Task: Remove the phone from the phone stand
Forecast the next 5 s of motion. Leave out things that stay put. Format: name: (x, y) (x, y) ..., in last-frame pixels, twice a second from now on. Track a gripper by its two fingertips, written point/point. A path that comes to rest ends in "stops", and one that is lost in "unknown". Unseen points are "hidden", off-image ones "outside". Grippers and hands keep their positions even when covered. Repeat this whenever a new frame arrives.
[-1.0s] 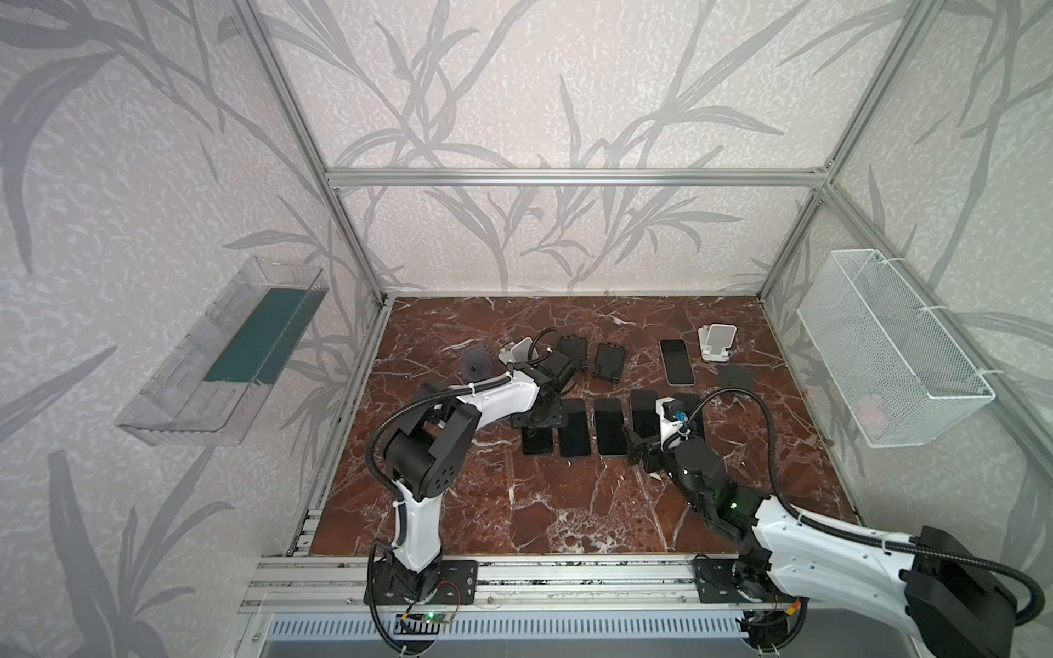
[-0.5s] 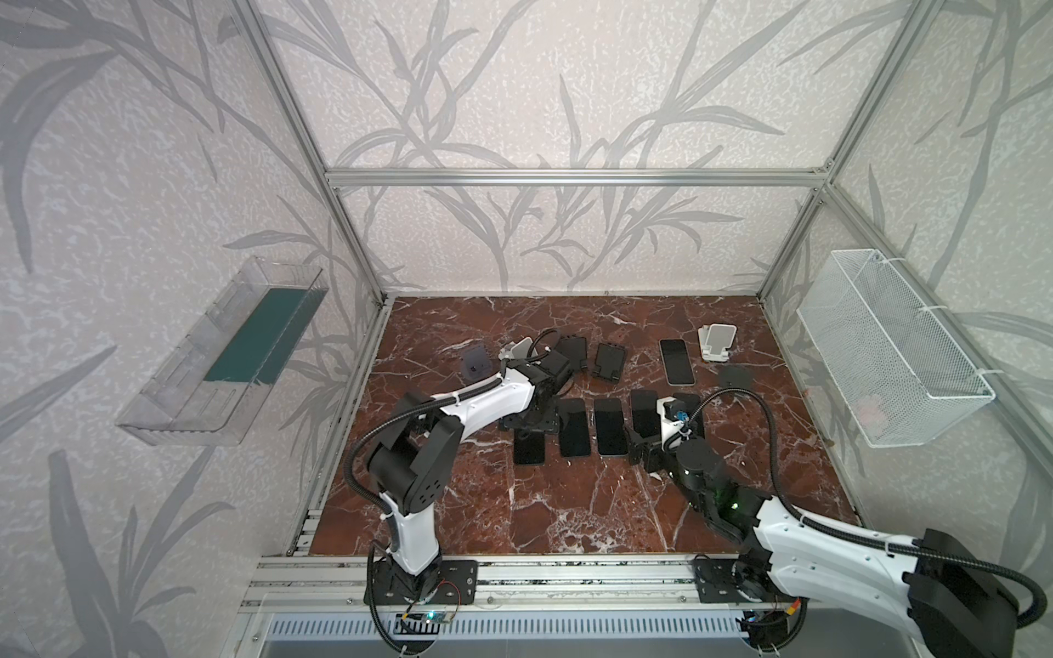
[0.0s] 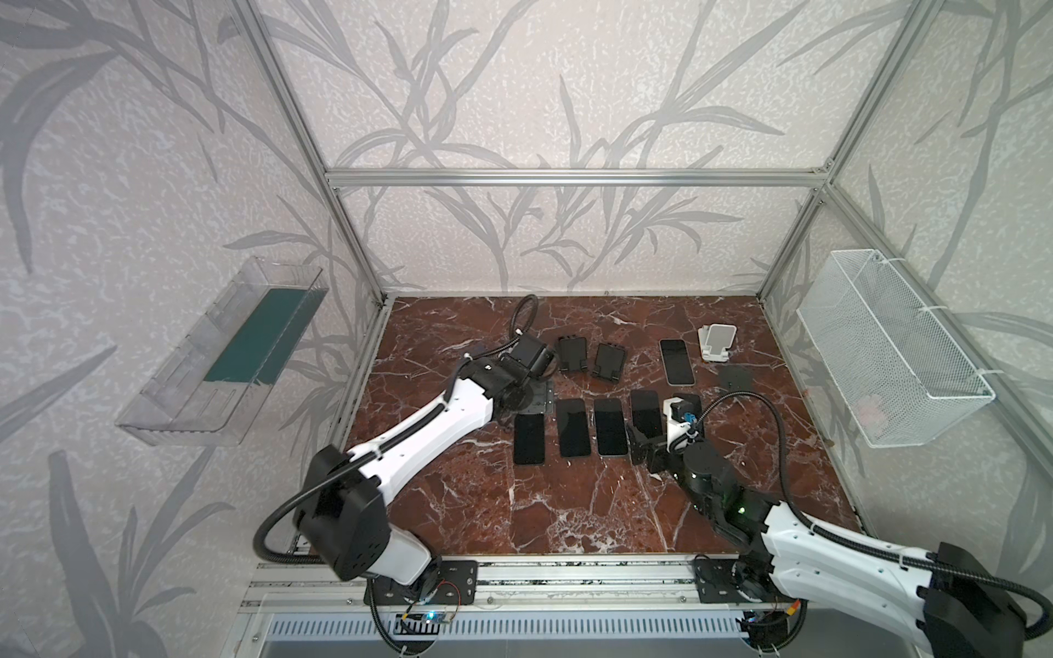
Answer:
robot's left gripper: (509, 398)/(546, 398) (460, 387)/(508, 386) (456, 378)/(504, 385) (435, 389)/(481, 390) (407, 395)/(449, 388) (415, 383)/(456, 379) stops
robot's right gripper: (629, 425)/(668, 415) (645, 425)/(686, 420) (639, 427)/(679, 420) (640, 426)/(680, 421) (642, 424)/(683, 419) (644, 425)/(687, 416) (694, 401)/(744, 403) (698, 409)/(742, 409) (682, 375)/(722, 373) stops

